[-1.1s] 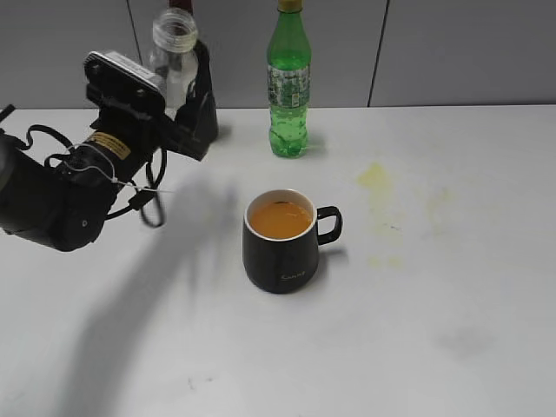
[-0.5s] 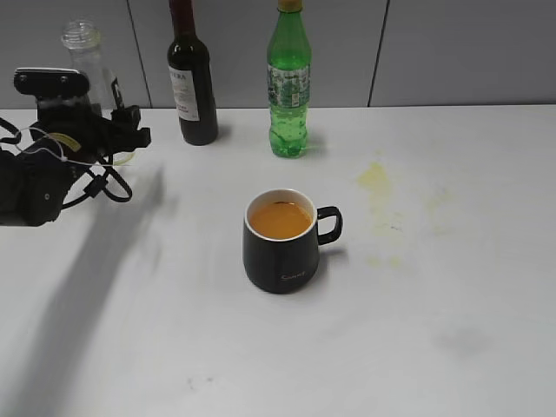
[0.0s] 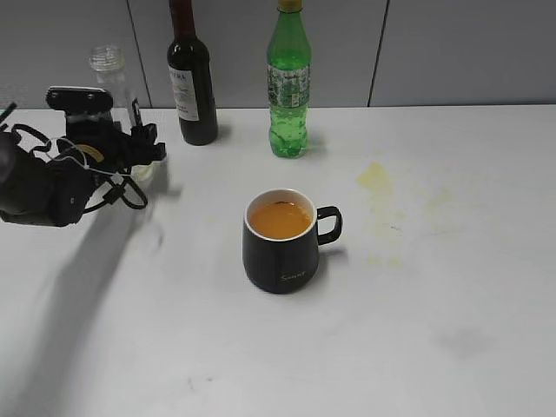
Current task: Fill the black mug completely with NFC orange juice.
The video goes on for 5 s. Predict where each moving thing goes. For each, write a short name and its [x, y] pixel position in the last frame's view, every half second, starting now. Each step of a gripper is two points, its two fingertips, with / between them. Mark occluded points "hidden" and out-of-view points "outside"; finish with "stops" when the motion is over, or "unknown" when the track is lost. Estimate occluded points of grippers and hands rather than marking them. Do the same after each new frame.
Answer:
robot's left gripper: [124, 122]/[154, 128] [127, 130]/[162, 137] [125, 131]/[165, 139] [106, 139]/[150, 145] [77, 128]/[125, 135] outside/[44, 230] outside outside outside outside outside

